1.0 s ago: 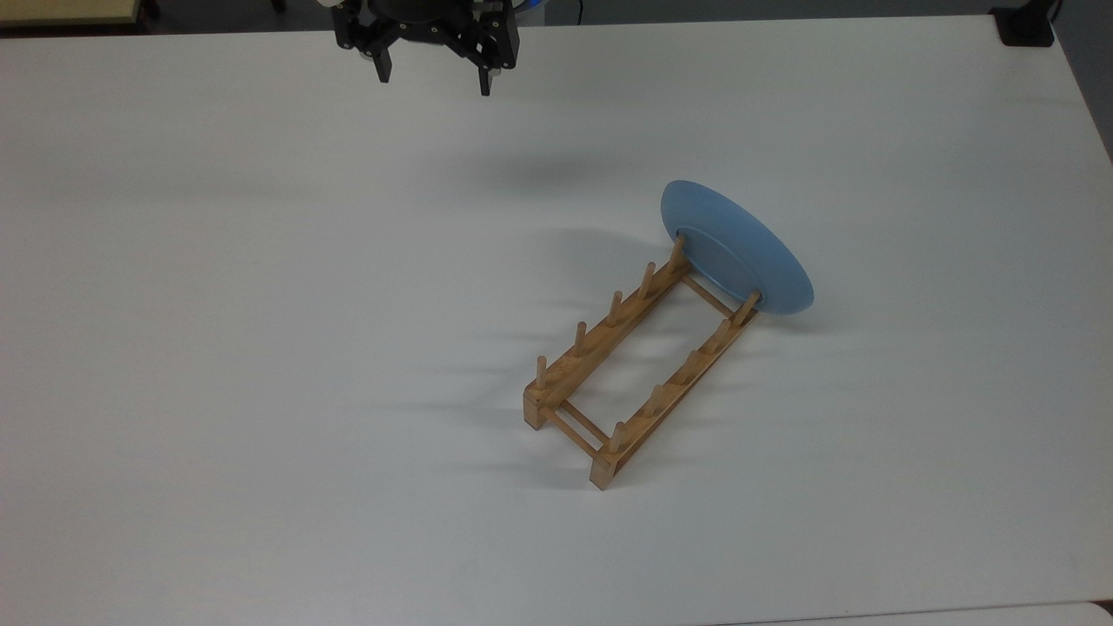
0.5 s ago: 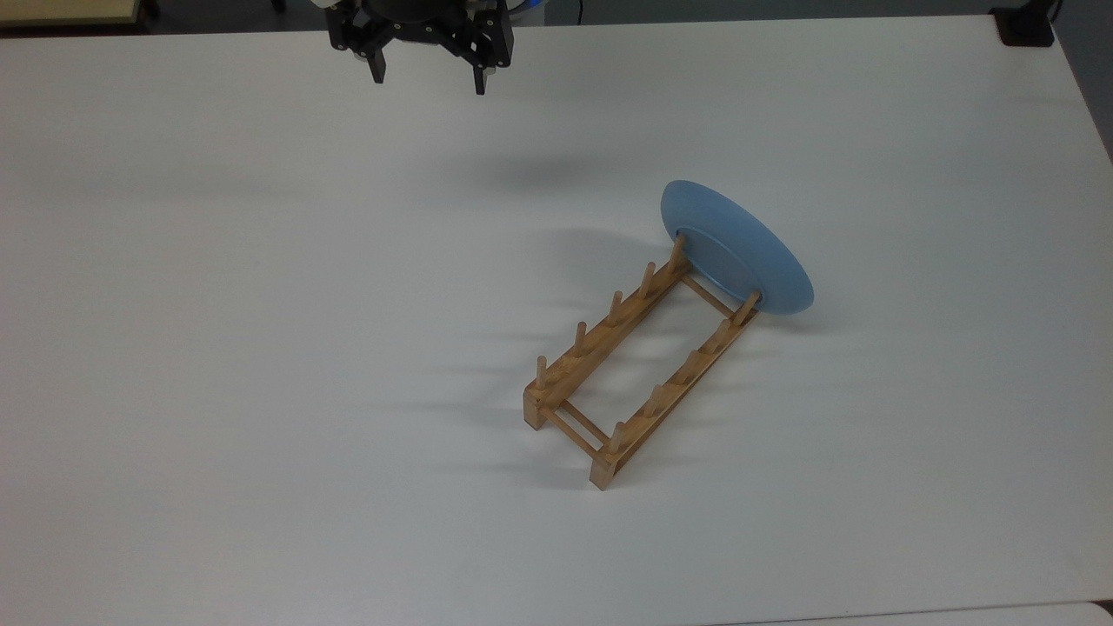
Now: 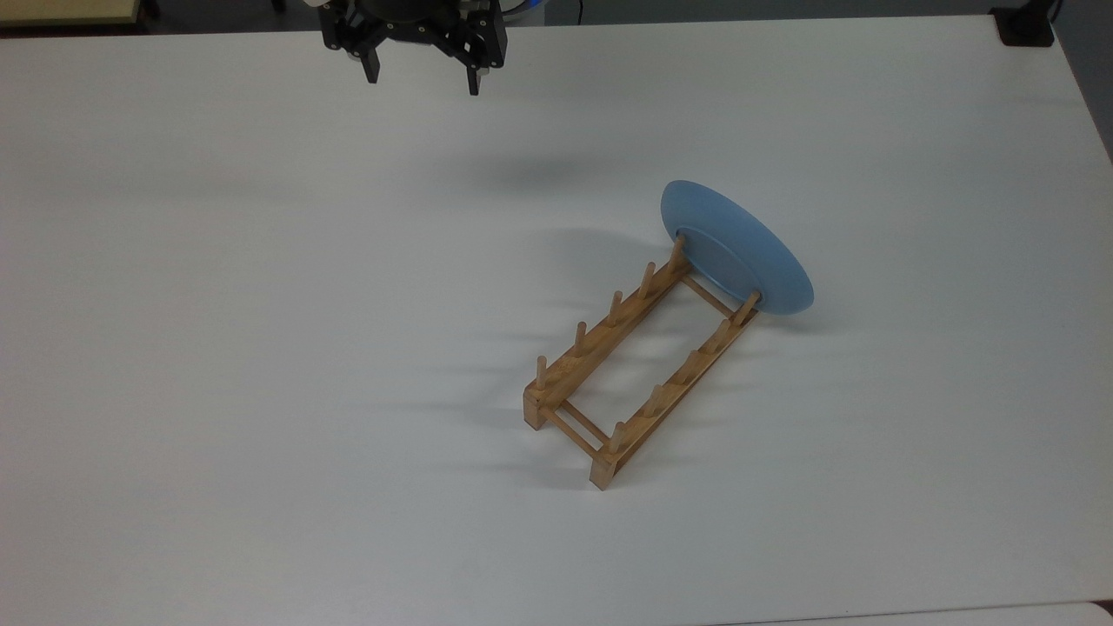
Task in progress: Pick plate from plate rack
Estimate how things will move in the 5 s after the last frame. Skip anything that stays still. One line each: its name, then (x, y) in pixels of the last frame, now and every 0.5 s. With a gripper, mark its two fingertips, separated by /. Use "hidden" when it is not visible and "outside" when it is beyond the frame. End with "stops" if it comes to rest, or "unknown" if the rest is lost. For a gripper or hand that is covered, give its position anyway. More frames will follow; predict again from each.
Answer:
blue plate: (737, 247) (737, 247) (737, 247) (737, 247) (737, 247) (737, 247) (743, 242) (745, 240) (759, 237) (807, 203) (676, 195)
gripper: (378, 77)/(470, 88) (420, 79)/(516, 82) (558, 100)/(627, 95) (652, 146)/(699, 139) (701, 178)/(737, 173) (697, 198)/(726, 195) (718, 207)/(734, 205) (725, 211)/(728, 211) (731, 202)/(735, 202) (754, 163)/(761, 163) (587, 158)/(594, 157)

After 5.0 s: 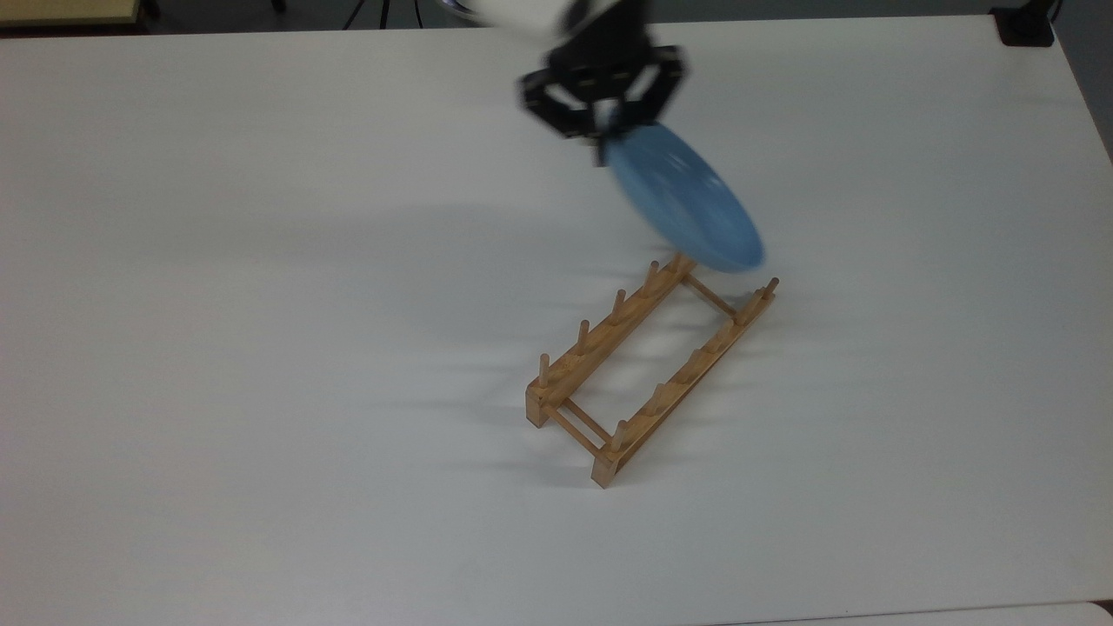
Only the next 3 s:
blue plate: (683, 195) (520, 197) (492, 230) (465, 233) (450, 223) stops
gripper: (598, 158)/(605, 156) (443, 182)/(449, 181) (411, 234)/(417, 233) (387, 228)/(393, 227) (377, 220)/(385, 219) (322, 207)/(377, 206) (334, 143)/(419, 153)

